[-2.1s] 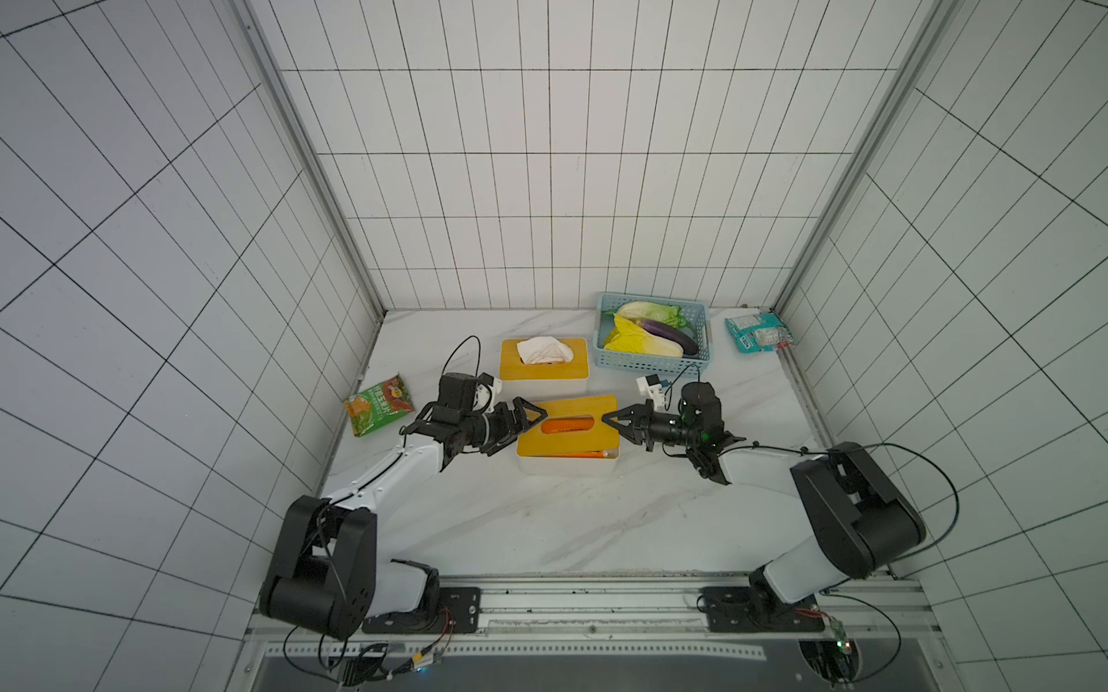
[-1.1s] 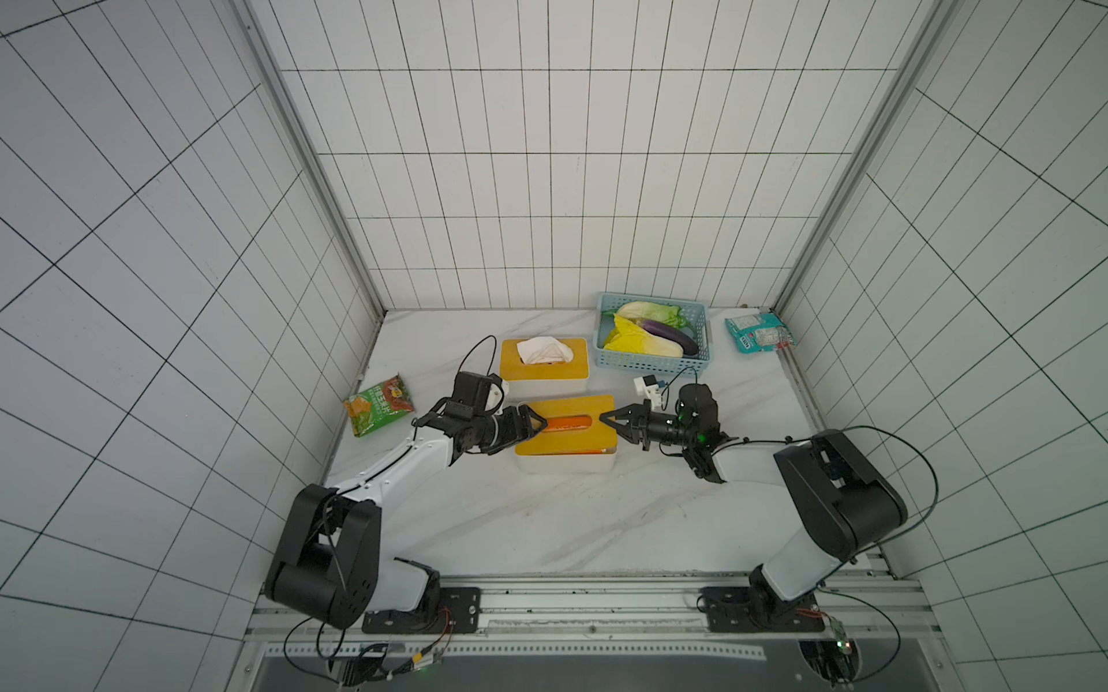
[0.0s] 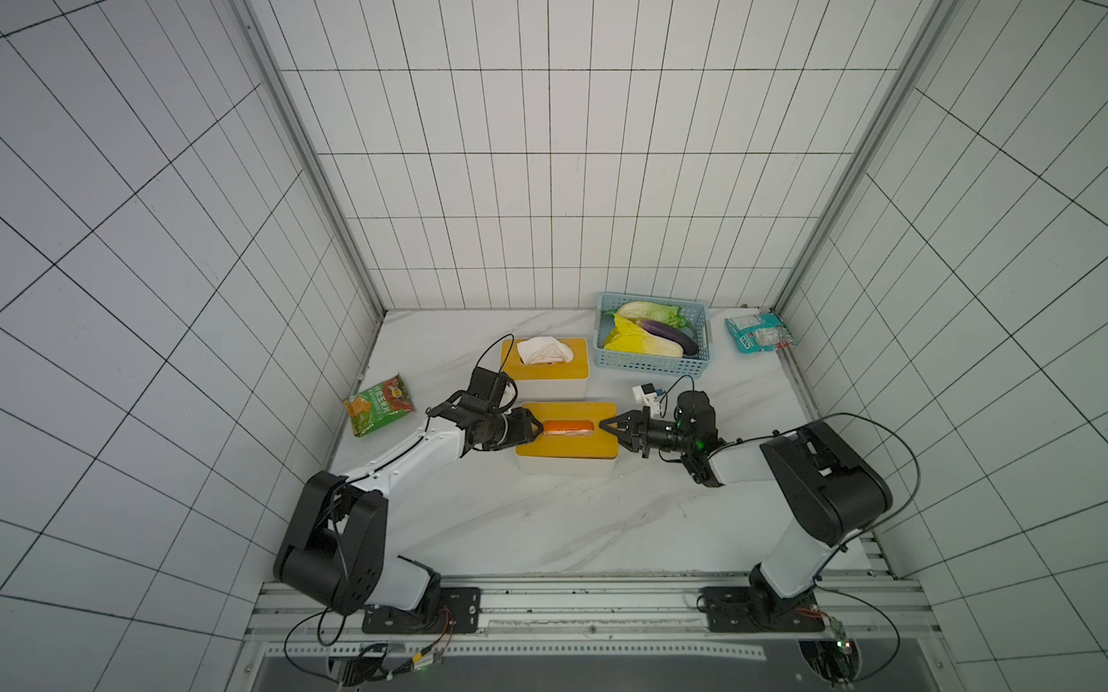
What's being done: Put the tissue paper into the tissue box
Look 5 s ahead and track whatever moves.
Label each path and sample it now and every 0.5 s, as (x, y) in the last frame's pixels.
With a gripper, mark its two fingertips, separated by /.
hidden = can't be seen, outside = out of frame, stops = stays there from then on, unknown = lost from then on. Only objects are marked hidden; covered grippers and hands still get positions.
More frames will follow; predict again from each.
robot's left gripper: (521, 436)/(540, 431) (524, 435)/(542, 432) (524, 436)/(542, 432) (524, 436)/(542, 432) (524, 436)/(542, 433) (522, 424)/(551, 419) (491, 392)/(524, 386) (469, 382)/(509, 380) stops
robot's right gripper: (599, 424)/(601, 429) (611, 424)/(614, 432) (626, 434)/(632, 443) (620, 430)/(629, 441) (615, 441)/(625, 450) (623, 438)/(637, 444) (602, 415)/(621, 411) (583, 434)/(602, 431) (576, 432)/(591, 430) stops

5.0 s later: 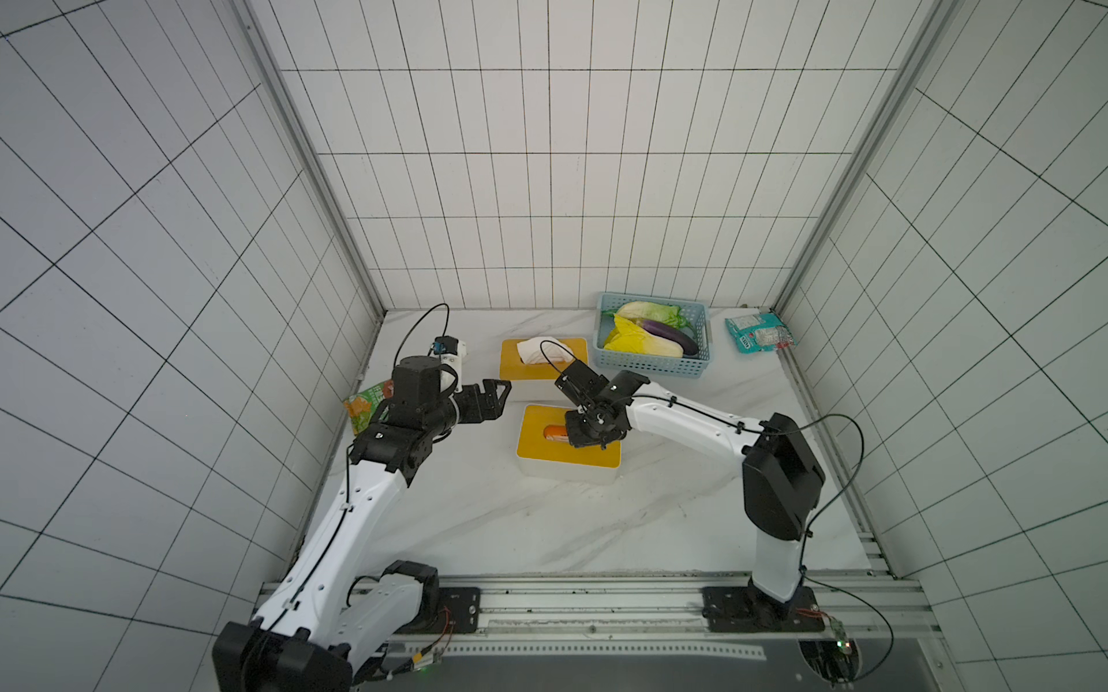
robot's right gripper: (575, 439)/(589, 437) (577, 438)/(579, 438) (573, 435)/(575, 435) (567, 424)/(575, 423) (565, 443)/(581, 440) (559, 447)/(578, 448) (559, 438)/(579, 438) (561, 432)/(580, 431) (564, 391)/(590, 387) (586, 393)/(612, 393) (575, 438)/(599, 439)

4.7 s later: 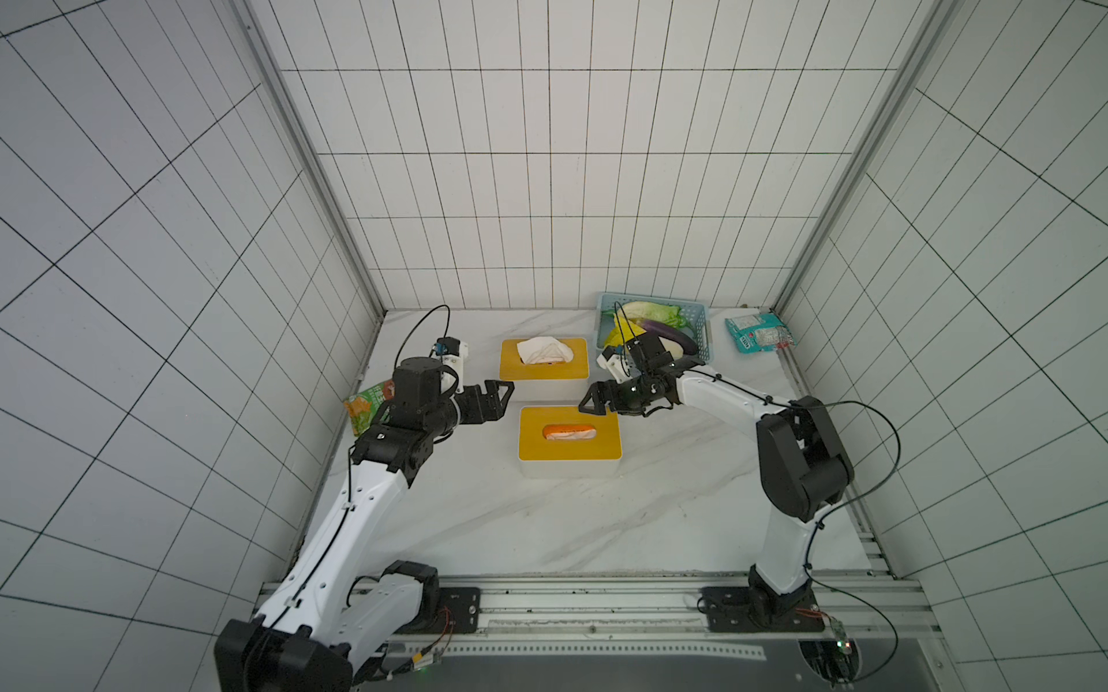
yellow slotted lid: (570, 432) (556, 462) stops
white tissue box: (570, 441) (556, 469) stops
tissue paper in orange wrapper: (570, 438) (556, 464) (556, 464) (556, 464) hidden hidden hidden (555, 471) stops
robot's right gripper: (580, 409)/(606, 410) (571, 457)/(594, 450) (582, 457)/(601, 436) (563, 466)/(571, 455) (559, 474)/(563, 468) (563, 481)/(570, 466) (562, 482)/(568, 468) (565, 480)/(566, 478) (563, 477)/(564, 475) (558, 461)/(559, 460) (558, 457)/(559, 455)

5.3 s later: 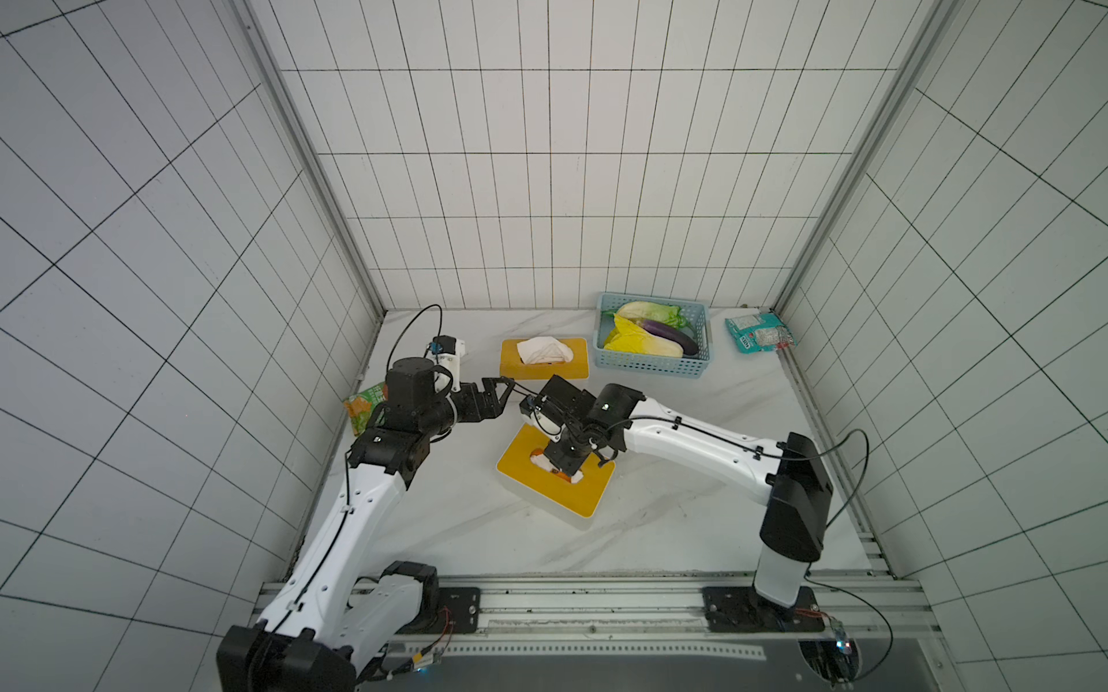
yellow slotted lid: (556, 469) (556, 469) (556, 469) (556, 469) (556, 469) (556, 468) (555, 467) (554, 467) (560, 460) (573, 428) (573, 409)
white tissue box: (556, 476) (556, 476) (556, 476) (556, 476) (556, 476) (556, 475) (555, 474) (554, 474) (560, 467) (573, 437) (573, 419)
tissue paper in orange wrapper: (556, 471) (556, 471) (556, 471) (556, 471) (556, 471) (556, 471) (555, 470) (554, 469) (560, 462) (573, 432) (575, 412)
robot's left gripper: (473, 386)/(509, 383) (477, 382)/(513, 383) (456, 389)/(495, 385) (451, 392)/(492, 388) (478, 380)/(511, 383) (490, 379)/(519, 389) (472, 380)/(505, 377) (497, 428)/(520, 407) (517, 439)/(532, 414) (526, 421)/(537, 394) (526, 405)/(538, 379)
robot's right gripper: (558, 456)/(561, 452) (548, 470)/(567, 442) (538, 465)/(552, 444) (544, 456)/(546, 452) (544, 452)/(546, 450) (551, 438)/(552, 437) (551, 430)/(581, 412) (584, 482)/(621, 471) (578, 471)/(612, 477) (591, 413)/(620, 429) (592, 385)/(617, 404)

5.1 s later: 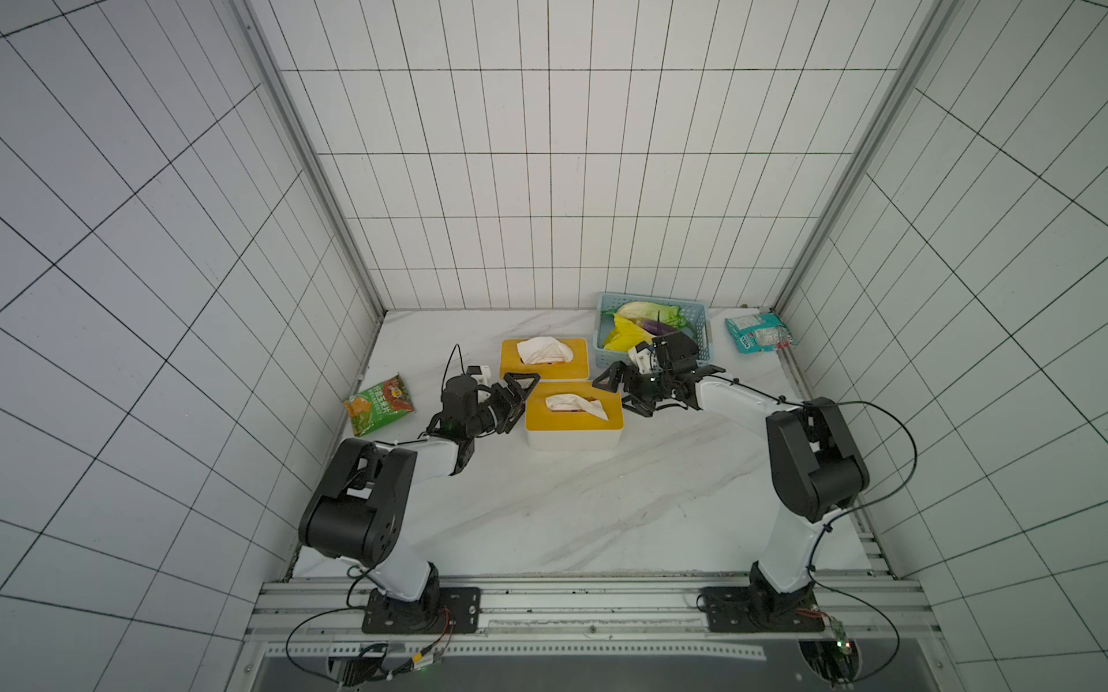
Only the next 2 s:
robot's left gripper: (526, 405)/(538, 379) (463, 368)/(495, 351) (393, 398)/(435, 378) (399, 407)/(440, 390) (404, 401)/(445, 386)
robot's right gripper: (593, 384)/(617, 402) (656, 367)/(695, 371) (733, 403)/(783, 414) (728, 405)/(773, 414) (739, 395)/(783, 408)

